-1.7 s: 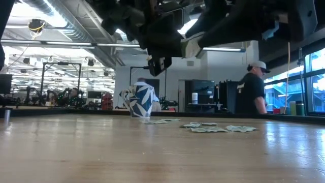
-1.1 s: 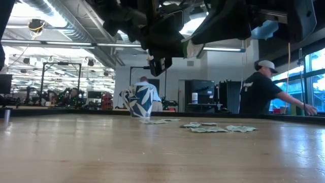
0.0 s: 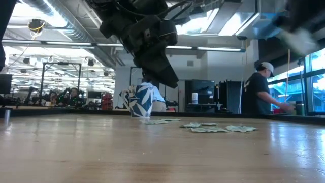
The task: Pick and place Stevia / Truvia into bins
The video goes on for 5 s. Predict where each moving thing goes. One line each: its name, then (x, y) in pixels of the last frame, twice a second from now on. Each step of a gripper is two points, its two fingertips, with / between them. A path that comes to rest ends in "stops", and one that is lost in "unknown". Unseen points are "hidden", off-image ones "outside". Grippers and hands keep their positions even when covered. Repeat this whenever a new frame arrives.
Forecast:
pale green sweetener packet: (154, 122) (154, 122) (154, 122) (154, 122) (154, 122) (154, 121) (154, 121) (154, 120) (145, 77) hidden hidden
robot's left gripper: (176, 86)/(176, 82) (176, 85)/(176, 82) (175, 86)/(175, 82) (171, 90)/(170, 88) (149, 106)/(151, 106) (146, 120)/(147, 120) (142, 123)/(143, 123) (140, 129)/(140, 129) (143, 93)/(143, 93) (86, 13)/(86, 13) outside
robot's right gripper: (296, 32)/(296, 32) outside outside outside outside outside outside outside outside (275, 23)/(267, 31) (236, 45)/(234, 49)

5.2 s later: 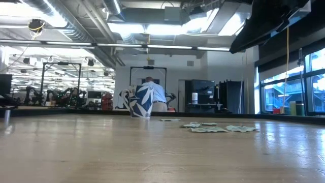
pale green sweetener packet: (241, 129) (241, 129) (241, 129) (239, 121) (235, 103) (231, 85) (226, 69) (220, 56) (215, 43) (213, 38) (188, 45)
robot's left gripper: outside outside outside outside (24, 46)/(22, 44) (105, 39)/(102, 38) (179, 44)/(175, 48) (198, 39)/(196, 43) (204, 33)/(202, 37) (204, 33)/(204, 33) (200, 32)/(200, 32)
robot's right gripper: (233, 48)/(231, 52) (234, 52)/(231, 55) (242, 90)/(238, 90) (245, 118)/(241, 118) (249, 133)/(247, 133) (242, 106)/(242, 106) (223, 57)/(223, 58) (219, 50)/(219, 51) (216, 43)/(216, 44) (216, 43)/(216, 44) (221, 46)/(213, 55)

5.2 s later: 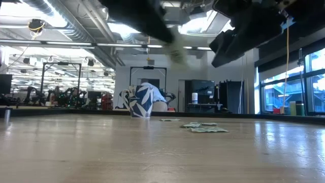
pale green sweetener packet: (176, 48) (26, 24) hidden hidden hidden hidden hidden hidden hidden hidden hidden
pale green sweetener packet: (209, 130) (209, 130) (209, 130) (209, 130) (208, 130) (206, 129) (202, 128) (199, 111) (180, 61) (167, 24) (166, 16)
robot's left gripper: (173, 40)/(173, 40) (35, 16)/(35, 16) outside outside outside outside (25, 34)/(25, 29) (101, 12)/(93, 9) (124, 47)/(116, 50) (144, 35)/(137, 41) (152, 19)/(146, 24)
robot's right gripper: (230, 55)/(216, 65) (221, 89)/(210, 91) (218, 89)/(208, 92) (221, 98)/(211, 100) (221, 126)/(212, 123) (219, 128)/(213, 126) (218, 135)/(217, 134) (210, 111)/(210, 111) (196, 61)/(195, 61) (186, 22)/(185, 23) (174, 7)/(173, 8)

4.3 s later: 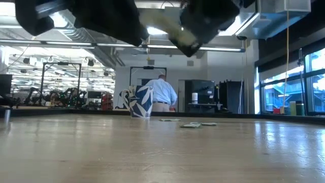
pale green sweetener packet: (168, 26) (166, 19) (165, 12) (164, 5) (149, 3) (87, 8) hidden hidden hidden hidden hidden
robot's left gripper: (145, 37)/(139, 43) (150, 23)/(144, 29) (150, 5)/(142, 11) outside outside (93, 4)/(93, 4) outside outside outside outside outside
robot's right gripper: (187, 37)/(186, 38) (175, 8)/(174, 9) (174, 8)/(173, 8) (171, 11)/(170, 12) (179, 25)/(173, 33) (201, 78)/(192, 81) (194, 95)/(186, 93) (195, 109)/(189, 106) (194, 116)/(189, 113) (194, 131)/(191, 128) (193, 127)/(193, 126)

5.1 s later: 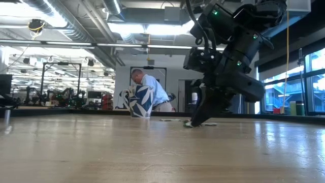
pale green sweetener packet: (204, 124) (204, 124) (204, 124) (204, 124) (204, 124) (204, 124) (204, 124) (203, 124) (202, 119) (198, 98) (194, 76)
robot's left gripper: outside (71, 11)/(70, 8) (119, 12)/(119, 10) (161, 40)/(160, 37) (185, 60)/(185, 59) (189, 61)/(189, 60) (200, 95)/(200, 95) (200, 109)/(201, 109) (196, 122)/(197, 123) (196, 124)/(196, 124) (193, 91)/(193, 91)
robot's right gripper: (194, 124)/(194, 124) (217, 88)/(216, 88) outside outside outside outside outside outside outside outside outside

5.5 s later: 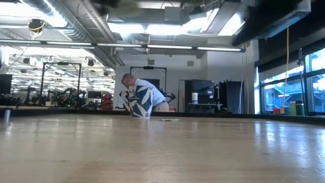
pale green sweetener packet: (170, 120) (170, 120) (170, 120) (170, 120) (170, 120) (170, 120) (168, 119) (175, 104) (184, 66) (187, 18) (188, 2)
robot's left gripper: (120, 9)/(120, 9) outside outside outside outside outside outside outside (89, 5)/(80, 6) (157, 29)/(153, 32) (185, 1)/(181, 1)
robot's right gripper: (239, 41)/(235, 46) (201, 47)/(200, 49) (186, 76)/(186, 75) (181, 91)/(182, 90) (175, 90)/(176, 91) (178, 117)/(179, 116) (180, 124)/(181, 123) (185, 118)/(185, 118) (184, 57)/(184, 57) (197, 8)/(197, 8) (197, 7)/(197, 8)

